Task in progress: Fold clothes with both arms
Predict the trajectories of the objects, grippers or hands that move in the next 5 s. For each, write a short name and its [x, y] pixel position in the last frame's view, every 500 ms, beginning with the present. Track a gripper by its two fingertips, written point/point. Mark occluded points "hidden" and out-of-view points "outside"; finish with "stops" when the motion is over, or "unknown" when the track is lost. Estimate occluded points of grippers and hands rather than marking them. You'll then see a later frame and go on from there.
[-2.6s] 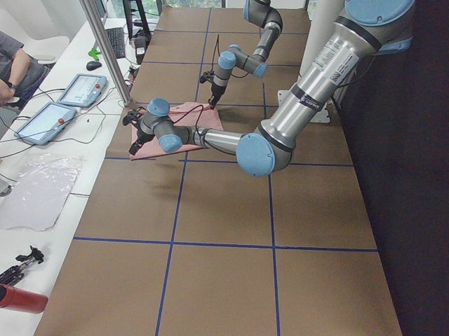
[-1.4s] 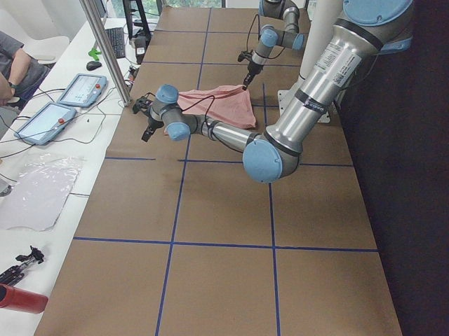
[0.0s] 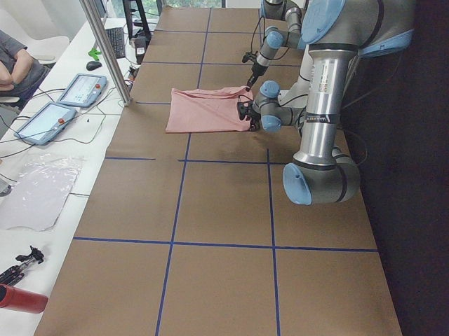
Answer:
pink cloth: [210, 111] [210, 111] [210, 111] [213, 109] [221, 105] [228, 105] [233, 106] [229, 108] [225, 108] stops
robot's left gripper: [249, 130]/[247, 121] [255, 132]/[253, 123] [257, 129]/[256, 123] [257, 125]/[257, 125] [265, 101]/[265, 101] [271, 82]/[271, 81] [254, 95]/[254, 94] [227, 105]/[227, 105] [195, 122]/[197, 117] [189, 123]/[195, 111] [176, 120]/[188, 109]
robot's right gripper: [247, 92]/[247, 91] [246, 91]/[247, 91] [246, 91]/[247, 91] [246, 91]/[246, 91] [251, 73]/[251, 73] [258, 62]/[258, 62] [244, 72]/[244, 72] [220, 81]/[220, 81] [192, 91]/[196, 85] [186, 83]/[190, 74] [191, 53]/[192, 44]

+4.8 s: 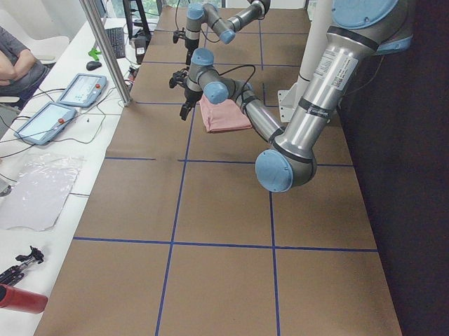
robot's left gripper: [183, 120]/[192, 108] [155, 133]/[173, 124] [155, 191]/[173, 174] [180, 228]/[192, 205] [192, 231]/[202, 208] [191, 236]/[202, 212] [188, 240]/[199, 217] [192, 245]/[203, 222] [206, 251]/[215, 226] stops
robot's right gripper: [188, 69]/[191, 61] [194, 27]/[192, 19] [209, 11]/[207, 3] [222, 12]/[222, 5] [226, 9]/[226, 3] stops

